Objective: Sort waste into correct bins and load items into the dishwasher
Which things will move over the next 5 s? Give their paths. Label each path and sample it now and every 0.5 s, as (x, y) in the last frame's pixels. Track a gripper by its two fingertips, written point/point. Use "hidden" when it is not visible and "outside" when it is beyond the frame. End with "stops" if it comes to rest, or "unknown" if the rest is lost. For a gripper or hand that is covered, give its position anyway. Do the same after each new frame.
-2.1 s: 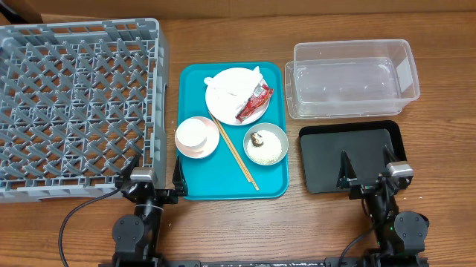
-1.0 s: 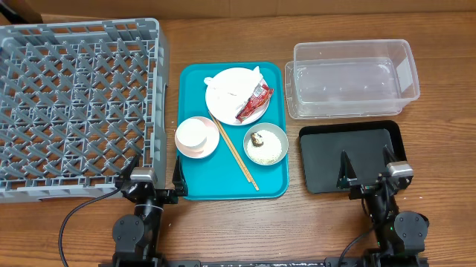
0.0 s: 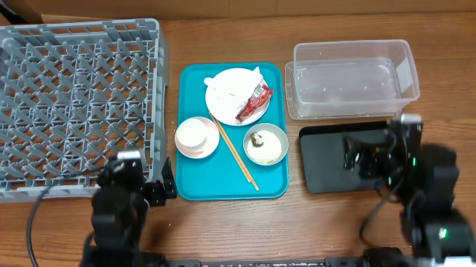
crumpled white napkin: (235, 84) (235, 84) (235, 84) (235, 84) (234, 85) (230, 91) (247, 56) (284, 48) (324, 77) (333, 82) (334, 82)
robot's right gripper: (343, 134)/(383, 133) (330, 92)/(367, 94) (262, 81)/(296, 64) (226, 96)/(252, 75) (225, 107)/(248, 87) (240, 106)/(241, 105) (248, 72)/(248, 72) (326, 53)/(340, 56) (274, 60)/(297, 63) (244, 91)/(265, 94) (246, 99)/(263, 103)

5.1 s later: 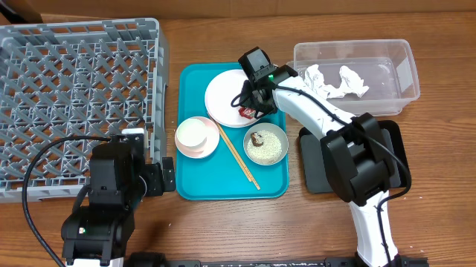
red wrapper: (254, 99) (280, 74) (306, 59) (332, 82) stops
grey bowl: (266, 144) (266, 144) (266, 144) (266, 144) (266, 144) (266, 144) (266, 144) (266, 145) (275, 142) (297, 138) (315, 142)
white rice: (264, 147) (264, 147) (264, 147) (264, 147) (264, 147) (264, 147) (264, 147) (265, 148) (275, 146) (299, 142) (323, 148)
brown food scrap: (257, 139) (257, 139) (257, 139) (257, 139) (257, 139) hidden hidden hidden hidden hidden (319, 143)
robot's left gripper: (126, 164)/(169, 161) (126, 164)/(169, 161) (126, 164)/(169, 161) (126, 164)/(169, 161) (126, 164)/(169, 161) (126, 164)/(168, 161) (117, 168)/(160, 161) stops
robot's right gripper: (248, 100)/(261, 104) (260, 106)/(260, 106) (328, 54)/(330, 55) (329, 67)/(357, 79) (327, 93)/(360, 102) (247, 135)/(266, 130) (240, 150)/(250, 147) (244, 153)/(246, 152) (251, 149)/(251, 149) (289, 125)/(289, 125) (306, 134)/(306, 134)

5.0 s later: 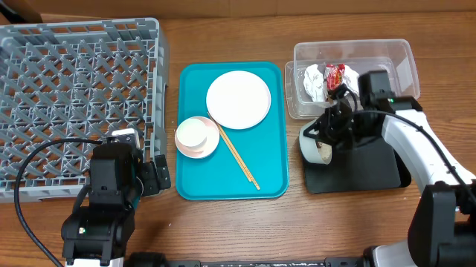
grey bowl: (315, 142) (335, 136) (355, 128) (358, 130) (346, 129) (308, 116) (255, 94) (231, 95) stops
white cup: (191, 133) (191, 133) (191, 133) (191, 133) (191, 133) (191, 133) (191, 133) (191, 133) (191, 133) (191, 133) (213, 127)
white rice: (323, 148) (340, 157) (353, 154) stops
brown food scrap: (319, 143) hidden (370, 151) (371, 152) (371, 152) (371, 152) hidden hidden hidden hidden (371, 152)
robot's right gripper: (306, 134)/(306, 134) (335, 125)/(335, 125) (364, 114)/(364, 115) (369, 114)/(368, 114) (342, 124)/(342, 124) (306, 111)/(306, 111) (236, 102)/(236, 102) (223, 122)/(237, 111) (204, 124)/(220, 115) (202, 134)/(217, 130) (225, 123)/(225, 123)

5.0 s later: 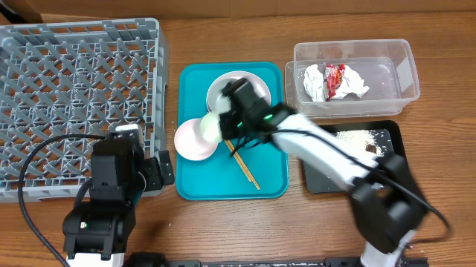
white cup: (213, 127) (243, 106) (235, 116) (236, 114) (208, 106) (164, 100) hidden (97, 145) hidden (97, 145) (97, 145)
robot's left gripper: (123, 162)/(165, 155) (202, 108)/(227, 121) (231, 111)/(235, 135) (232, 112)/(234, 132) (200, 96)/(209, 107) (107, 129)/(128, 121) (76, 153)/(97, 141) (80, 137)/(114, 117) (184, 123)/(217, 125) (212, 150)/(219, 152) (215, 152)/(215, 152)
robot's right gripper: (225, 123)/(225, 123) (254, 110)/(254, 110) (245, 116)/(245, 116) (245, 117)/(246, 117) (278, 109)/(297, 112) (380, 115)/(405, 128) (384, 116)/(409, 130) (378, 114)/(412, 133) stops

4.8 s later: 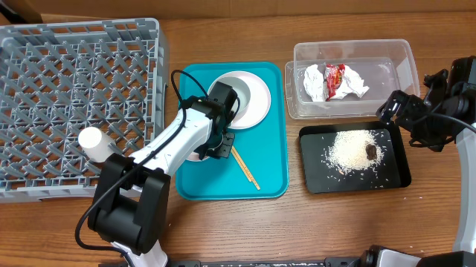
grey bowl: (229, 97) (229, 97) (229, 97) (229, 97) (229, 97) (229, 97) (229, 97) (229, 97) (229, 96) (227, 89) (198, 78)
pink bowl: (196, 140) (194, 145) (161, 115) (128, 85) (119, 90) (110, 95) (105, 109) (106, 114) stops
robot's left gripper: (213, 152)/(216, 153) (214, 152)/(214, 152) (181, 96)/(181, 96) (136, 81)/(136, 81) (122, 87)/(122, 87) (117, 103)/(118, 102) (97, 116)/(107, 104) (192, 86)/(210, 92) (237, 109)/(249, 118) (237, 112)/(237, 112) (202, 61)/(202, 61)

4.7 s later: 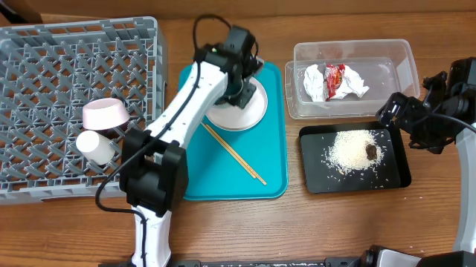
grey bowl: (226, 86) (178, 73) (131, 61) (111, 67) (107, 60) (116, 55) (112, 65) (108, 74) (107, 80) stops
robot's left gripper: (237, 98)/(237, 98) (162, 52)/(162, 52) (134, 53)/(134, 53) (109, 63)/(110, 59) (105, 56)/(105, 56) (126, 54)/(126, 54) (118, 68)/(120, 66) (88, 80)/(107, 65) (109, 73)/(148, 69) (143, 124)/(186, 122) (195, 152)/(229, 141)

